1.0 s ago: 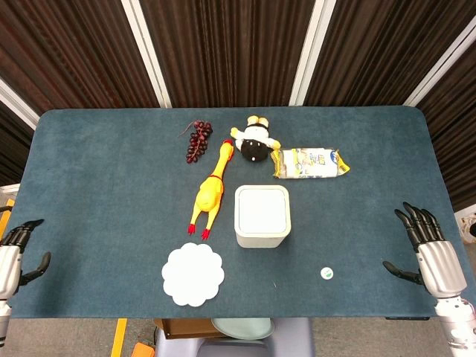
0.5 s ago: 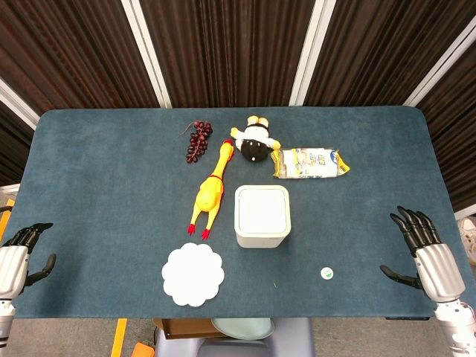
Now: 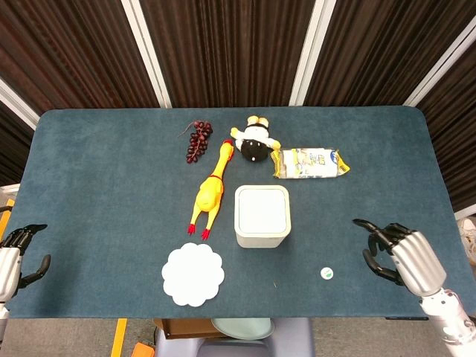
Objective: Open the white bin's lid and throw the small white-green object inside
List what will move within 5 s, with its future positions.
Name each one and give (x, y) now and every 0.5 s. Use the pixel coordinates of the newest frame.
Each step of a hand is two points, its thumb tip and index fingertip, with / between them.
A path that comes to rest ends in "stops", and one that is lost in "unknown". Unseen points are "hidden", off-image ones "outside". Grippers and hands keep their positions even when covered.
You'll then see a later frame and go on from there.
left robot hand: (48, 256)/(46, 226) (49, 258)/(48, 228) (45, 258)/(44, 230) (42, 257)/(41, 230) (42, 259)/(40, 231) (42, 259)/(40, 231) (42, 260)/(41, 232) (44, 260)/(42, 233) (43, 260)/(42, 233) (40, 260)/(39, 233) (39, 260)/(38, 233)
right robot hand: (365, 251)/(354, 221) (321, 239)/(300, 223) (298, 234)/(282, 222) (285, 233)/(272, 224) (280, 237)/(267, 229) (278, 237)/(266, 230) (297, 235)/(283, 225) (346, 249)/(329, 237) (334, 274)/(321, 241) (325, 279)/(309, 250) (325, 279)/(316, 260)

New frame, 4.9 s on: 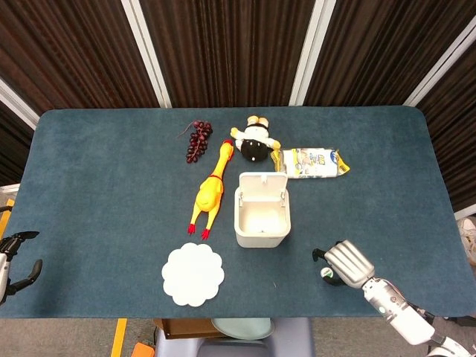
small white-green cap: (326, 273) (326, 273) (326, 273) (329, 271) (339, 261) (326, 239) (293, 218) hidden (263, 214) stops
right robot hand: (324, 278)/(315, 260) (329, 280)/(318, 262) (327, 280)/(318, 265) (329, 279)/(322, 266) (337, 269)/(334, 255) (324, 248)/(322, 233) (291, 227)/(287, 211) (280, 226)/(264, 187) (322, 228)/(317, 189) (383, 251)/(399, 201) (390, 257)/(406, 205)

